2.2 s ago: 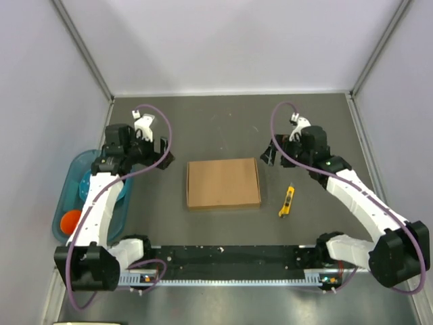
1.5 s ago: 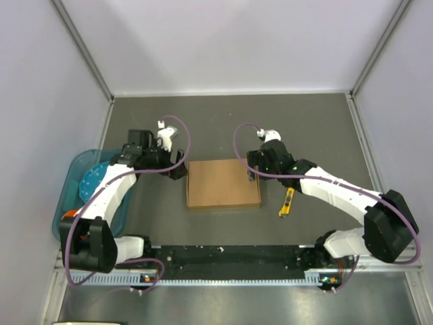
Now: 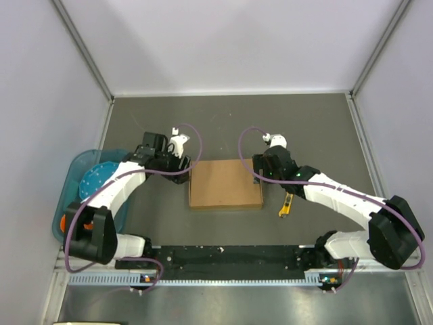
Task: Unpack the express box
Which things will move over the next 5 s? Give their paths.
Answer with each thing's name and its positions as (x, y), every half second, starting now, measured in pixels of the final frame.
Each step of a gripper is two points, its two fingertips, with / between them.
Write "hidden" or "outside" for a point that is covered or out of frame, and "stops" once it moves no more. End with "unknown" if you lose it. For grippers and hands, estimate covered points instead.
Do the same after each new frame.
brown cardboard box: (226, 185) (226, 185) (225, 186) (224, 187) (215, 190) (207, 184) (205, 169) (205, 166) (206, 164) stops
robot's left gripper: (179, 173)/(190, 179) (180, 176)/(191, 182) (183, 176)/(192, 182) (185, 178)/(190, 182) (188, 175)/(188, 175) (173, 144)/(173, 144) (178, 135)/(178, 135) (190, 135)/(190, 135) (205, 138)/(205, 138) (209, 140)/(209, 140) (215, 143)/(215, 143)
robot's right gripper: (254, 175)/(274, 172) (254, 175)/(274, 172) (254, 175)/(273, 172) (252, 175)/(272, 172) (252, 175)/(271, 173) (248, 177)/(267, 175) (237, 174)/(246, 174) (223, 171)/(226, 172) (223, 175)/(226, 176) (226, 175)/(228, 176) (227, 176)/(229, 178)

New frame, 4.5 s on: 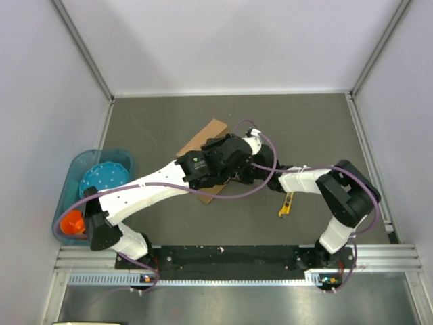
robot's left gripper: (211, 141)/(211, 141) (215, 143)/(215, 143) (218, 145)/(219, 147) (221, 148)/(223, 151) (220, 147)/(224, 154) (215, 141)/(219, 149) (202, 130)/(210, 140) (203, 131)/(210, 140) (188, 116)/(209, 139) (185, 114)/(207, 137) (182, 115)/(204, 139)
robot's right gripper: (226, 176)/(228, 177) (227, 176)/(229, 177) (227, 176)/(229, 177) (229, 176)/(231, 177) (231, 176)/(233, 177) (231, 176)/(233, 177) (245, 165)/(263, 174) (281, 172)/(301, 185) (283, 196)/(304, 205) (283, 200)/(300, 208) (288, 201)/(291, 203)

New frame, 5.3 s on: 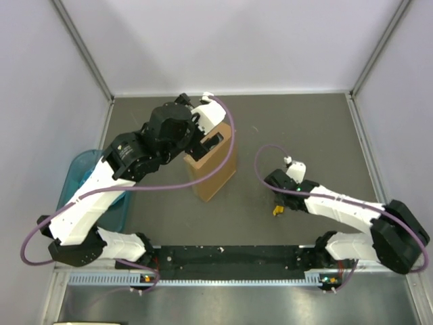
yellow utility knife: (282, 200) (264, 169) (245, 154) (239, 151) (231, 145) (225, 139) (217, 128) (200, 96) (199, 76) (198, 82) (197, 84)
robot's left gripper: (185, 115)/(206, 139) (199, 127)/(215, 153) (210, 126)/(221, 151) (219, 134)/(226, 150) (220, 128)/(227, 141) (222, 132)/(223, 133) (214, 115)/(214, 115) (194, 84)/(194, 84) (189, 64)/(189, 64) (190, 74)/(190, 75) (191, 77)/(191, 77)
robot's right gripper: (280, 198)/(284, 199) (265, 169)/(268, 168) (248, 160)/(251, 157) (242, 152)/(245, 149) (228, 148)/(232, 144) (223, 145)/(226, 142) (222, 151)/(241, 135) (224, 120)/(231, 108) (214, 105)/(214, 96) (203, 93)/(202, 88) (200, 86)/(198, 83)

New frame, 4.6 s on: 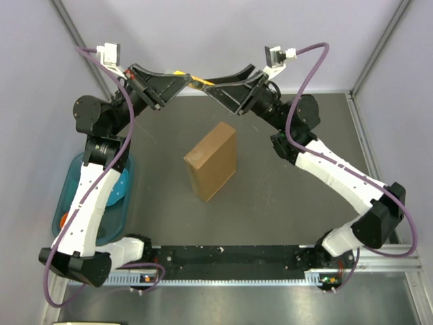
yellow utility knife: (197, 83) (197, 84) (198, 84) (204, 89) (227, 96) (254, 110) (252, 131) (239, 142) (227, 140) (216, 141) (214, 140)
robot's left gripper: (190, 75)/(190, 75) (191, 77)/(191, 77) (191, 77)/(191, 77) (190, 84)/(191, 84) (183, 96)/(195, 109) (166, 128)/(182, 138) (170, 155)/(183, 165) (183, 163)/(194, 174) (194, 170)/(203, 182) (203, 177)/(211, 191) (207, 179)/(216, 195)
robot's right gripper: (204, 87)/(203, 82) (200, 87)/(198, 83) (197, 89)/(196, 88) (196, 93)/(196, 93) (232, 95)/(233, 94) (256, 113)/(259, 113) (252, 137)/(255, 138) (239, 148)/(242, 148) (228, 143)/(230, 143) (210, 145)/(213, 145) (204, 144)/(206, 144)

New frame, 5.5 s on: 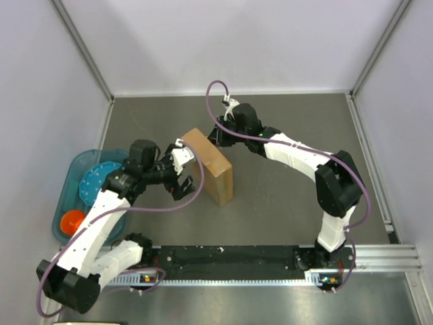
yellow utility knife: (212, 139) (217, 136) (225, 131) (227, 128) (219, 130) (210, 131) hidden hidden (208, 124) (215, 127) (221, 130)
robot's left gripper: (185, 168)/(196, 189) (185, 154)/(187, 182) (206, 132)/(195, 158) (206, 142)/(188, 162) (213, 140)/(195, 159) (217, 153)/(200, 175) (221, 149)/(206, 171) (219, 149)/(207, 172) (212, 143)/(205, 166) (203, 146)/(195, 169) (203, 147)/(199, 169)
robot's right gripper: (206, 142)/(208, 142) (205, 141)/(207, 141) (228, 134)/(230, 134) (226, 131)/(228, 131) (217, 135)/(219, 136) (199, 133)/(200, 134) (190, 136)/(191, 137) (191, 141)/(192, 141) (207, 133)/(208, 134) (211, 137)/(212, 137) (216, 136)/(217, 136)

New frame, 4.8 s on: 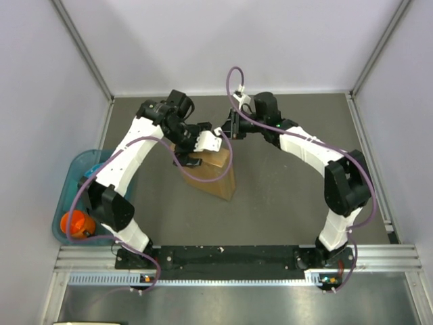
brown cardboard box: (205, 168) (208, 168) (207, 168) (207, 166) (209, 168) (212, 168) (212, 166) (212, 163) (211, 161) (207, 161) (202, 161)
yellow utility knife: (219, 130) (224, 129) (225, 126) (225, 128) (226, 130) (232, 130) (247, 127) (271, 125) (262, 152) stops
robot's left gripper: (200, 145)/(194, 167) (208, 150)/(207, 170) (204, 146)/(199, 169) (199, 141)/(189, 163) (202, 140)/(189, 162) (203, 145)/(194, 166) (198, 154)/(200, 171) (198, 153)/(204, 166) (195, 152)/(201, 164) (196, 153)/(200, 165) (186, 155)/(188, 167)
robot's right gripper: (214, 137)/(215, 137) (222, 131)/(224, 131) (225, 129)/(226, 129) (226, 130)/(227, 131) (227, 131)/(228, 131) (229, 134)/(230, 134) (240, 132)/(242, 132) (270, 125)/(273, 124) (256, 162)/(259, 160) (253, 151)/(256, 150) (256, 154)/(259, 152)

